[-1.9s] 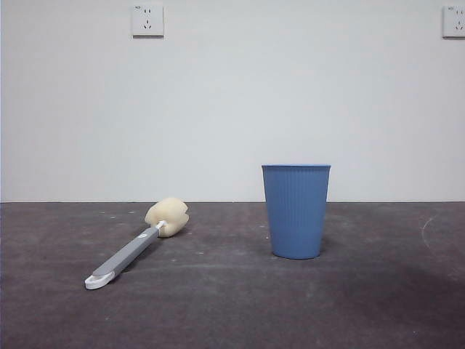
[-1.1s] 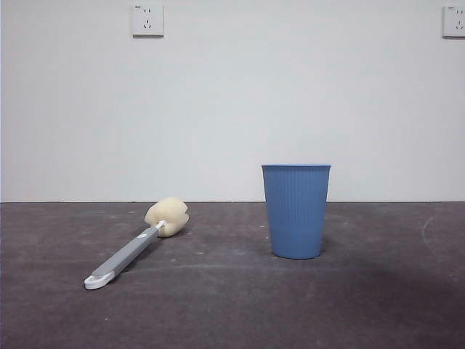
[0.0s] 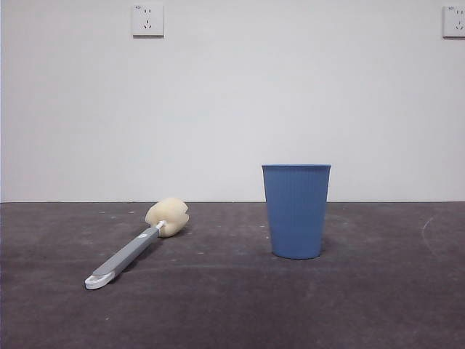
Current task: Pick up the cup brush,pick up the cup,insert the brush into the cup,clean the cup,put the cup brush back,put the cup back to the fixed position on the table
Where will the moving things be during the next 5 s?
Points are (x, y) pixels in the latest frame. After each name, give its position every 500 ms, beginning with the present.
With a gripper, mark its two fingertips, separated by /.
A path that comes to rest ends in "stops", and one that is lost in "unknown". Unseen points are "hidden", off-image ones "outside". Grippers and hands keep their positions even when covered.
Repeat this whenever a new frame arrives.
sponge cup brush with grey handle: (139, 242) (139, 242) (139, 242) (139, 242) (139, 242) (139, 242) (139, 242) (140, 241) (148, 233) (148, 179) (109, 92)
left gripper: outside outside outside (3, 42)/(39, 31) (51, 194)/(122, 187) (69, 263)/(144, 268) (78, 267)/(151, 275) (96, 270)/(131, 273) (102, 258)/(125, 263) (95, 199)/(115, 204) (34, 108)/(49, 113)

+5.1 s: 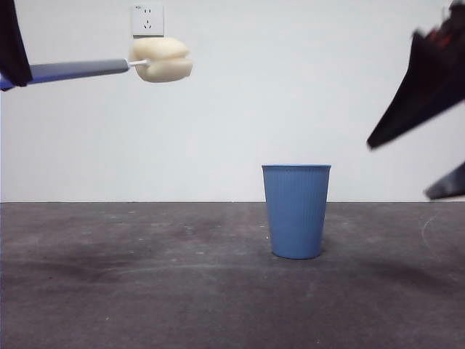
sponge cup brush with grey handle: (93, 66) (90, 63) (90, 63) (90, 63) (90, 64) (88, 80) (101, 137) (138, 166) (167, 191) (178, 223) (155, 222)
blue ribbed plastic cup: (296, 210) (296, 210) (296, 210) (297, 209) (300, 207) (328, 175) (394, 206) (379, 173) (352, 197) (318, 200) (305, 200)
left gripper: (11, 81)/(24, 86) (4, 77)/(16, 81) (4, 78)/(16, 81) (3, 78)/(16, 82) (2, 78)/(15, 82) outside outside outside (22, 198)/(25, 203) (63, 248)/(68, 256) outside
right gripper: (369, 145)/(426, 195) (311, 208)/(368, 230) (281, 234)/(333, 240) (272, 233)/(317, 235) (269, 223)/(310, 227) (304, 200)/(343, 196) (395, 251)/(407, 232) (398, 218)/(382, 201) (382, 240)/(359, 221) (353, 246)/(327, 225) (342, 247)/(315, 225)

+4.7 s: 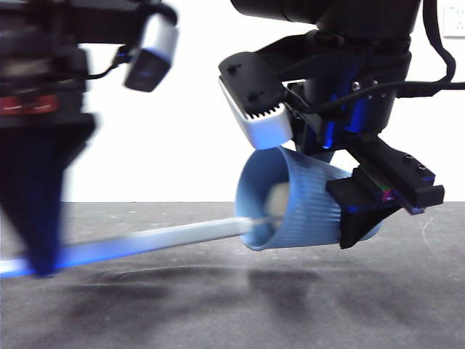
sponge cup brush with grey handle: (167, 235) (145, 210) (139, 187) (163, 220) (156, 226) (137, 214) (114, 184) (91, 127) (99, 101) (126, 141) (140, 217)
blue ribbed plastic cup: (306, 201) (305, 199) (303, 197) (297, 197) (294, 196) (293, 196) (292, 194) (286, 166) (311, 74) (346, 6) (361, 6)
left gripper: (40, 268)/(45, 276) outside outside (39, 244)/(44, 252) (24, 253)/(28, 262) outside outside outside outside (77, 159)/(96, 164) (100, 239)/(121, 245)
right gripper: (344, 248)/(316, 225) (340, 247)/(314, 225) (337, 246)/(312, 224) (333, 247)/(307, 225) (328, 249)/(303, 225) (326, 249)/(302, 225) (322, 248)/(302, 224) (296, 219)/(296, 199) (288, 103)/(318, 95) (292, 15)/(341, 16) outside

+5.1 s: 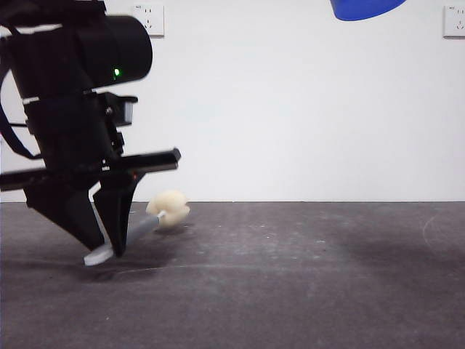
sponge cup brush with grey handle: (139, 227) (136, 235) stops
blue ribbed plastic cup: (361, 6) (361, 6) (361, 6) (326, 29) (311, 124) (318, 191) (318, 207) stops
left gripper: (100, 250)/(120, 256) (97, 260)/(117, 266) (97, 265)/(138, 268) (85, 187)/(149, 176) outside outside outside outside outside outside outside
right gripper: outside outside outside (268, 63)/(334, 64) (277, 147)/(334, 145) (288, 211)/(337, 208) (289, 225)/(336, 225) (287, 229)/(335, 228) (292, 250)/(358, 247) (319, 221)/(397, 233) outside

